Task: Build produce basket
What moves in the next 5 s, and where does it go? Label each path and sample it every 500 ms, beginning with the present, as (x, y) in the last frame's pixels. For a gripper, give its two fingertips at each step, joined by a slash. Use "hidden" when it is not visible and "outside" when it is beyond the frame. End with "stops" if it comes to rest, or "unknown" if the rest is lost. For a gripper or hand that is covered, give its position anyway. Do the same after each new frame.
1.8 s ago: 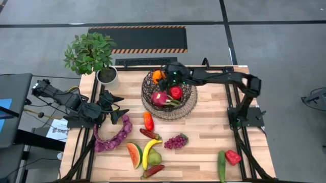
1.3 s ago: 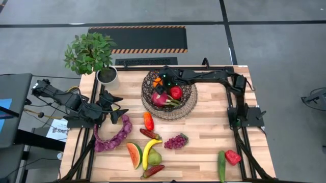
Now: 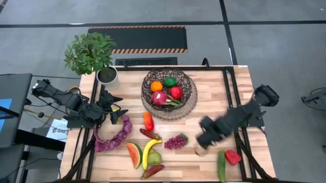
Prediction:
red bell pepper: (233, 157) hidden hidden hidden hidden hidden hidden (174, 95) (162, 75) (162, 77) (162, 79)
robot's right gripper: (208, 139)/(219, 129) (227, 160)/(239, 151) (228, 163)/(239, 153) (229, 163)/(239, 153) (229, 158)/(236, 151) (220, 143)/(226, 136) (199, 126)/(205, 119) (170, 99)/(174, 92) (159, 80)/(165, 75) (159, 81)/(166, 74) (169, 91)/(177, 83)

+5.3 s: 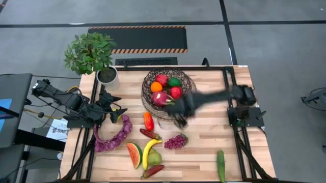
green cucumber: (221, 166) (221, 166) (221, 166) (219, 167) (207, 139) (196, 112) (184, 84) (182, 85) (182, 87) stops
robot's right gripper: (186, 123)/(194, 112) (211, 159)/(225, 155) (213, 163)/(226, 160) (211, 159)/(219, 157) (195, 135)/(199, 134) (180, 98)/(184, 96) (178, 78)/(182, 77) (176, 78)/(181, 76) (176, 78)/(183, 76) (169, 83)/(176, 80) (162, 125)/(164, 117)

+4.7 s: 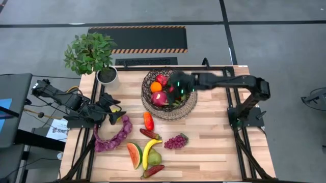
green pear: (154, 157) (154, 157) (154, 157) (154, 158) (151, 157) (148, 155) (147, 154) (148, 154) (148, 152) (148, 153) (148, 155)
yellow banana: (148, 152) (148, 152) (148, 152) (146, 152) (141, 152) stops
watermelon slice: (134, 155) (134, 155) (134, 155) (134, 155) (130, 155) stops
robot's right gripper: (165, 100)/(170, 94) (158, 140)/(159, 131) (152, 157)/(151, 146) (153, 163)/(152, 149) (156, 160)/(157, 148) (156, 155)/(157, 147) (157, 150)/(157, 146) (151, 158)/(151, 146) (148, 159)/(147, 145) (147, 162)/(145, 147) (145, 163)/(143, 148)

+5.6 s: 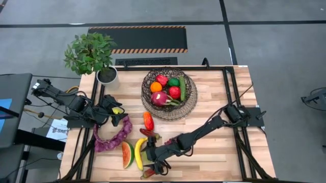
green pear: (147, 157) (149, 153) hidden hidden (154, 139) (159, 126) (165, 105) (171, 86) (176, 72) stops
robot's right gripper: (143, 166)/(141, 152) (145, 162)/(142, 150) (148, 157)/(146, 146) (148, 156)/(147, 146) (148, 152)/(146, 141) (153, 131)/(153, 119) (156, 113)/(158, 101) (164, 90)/(167, 78) (166, 77)/(171, 66) (158, 78)/(163, 68) (167, 80)/(173, 73)

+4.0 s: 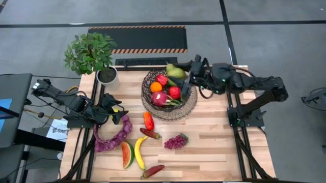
green pear: (176, 72) (176, 73) (175, 74) (175, 77) (175, 80) stops
purple grape bunch: (176, 142) (176, 142) (176, 142) (176, 142) (176, 142) (176, 142) (176, 142) (176, 142) (175, 142) (173, 141) (174, 129)
robot's right gripper: (166, 77)/(171, 66) (158, 78)/(163, 68) (167, 80)/(173, 73) (167, 78)/(174, 71) (167, 76)/(174, 68) (166, 105)/(168, 93) (170, 148)/(171, 135) (171, 148)/(172, 136) (174, 145)/(175, 136) (170, 144)/(171, 138) (167, 136)/(168, 130)

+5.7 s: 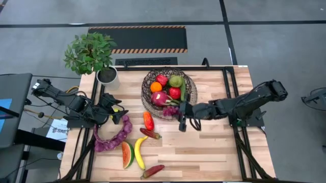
purple grape bunch: (175, 111) (170, 93) (167, 78) (165, 77) (163, 78) (162, 80) stops
robot's left gripper: (122, 102)/(128, 110) (122, 102)/(128, 110) (122, 102)/(128, 110) (122, 102)/(128, 110) (122, 101)/(128, 110) (122, 102)/(128, 111) (122, 107)/(127, 117) (122, 109)/(127, 119) (123, 111)/(129, 121) stops
robot's right gripper: (167, 113)/(169, 107) (164, 89)/(166, 83) (161, 80)/(163, 74) (158, 80)/(159, 74) (160, 78)/(161, 70) (157, 83)/(159, 74) (145, 120)/(144, 110) (137, 133)/(137, 123) (141, 126)/(145, 117) (145, 124)/(150, 116) (143, 126)/(148, 118)

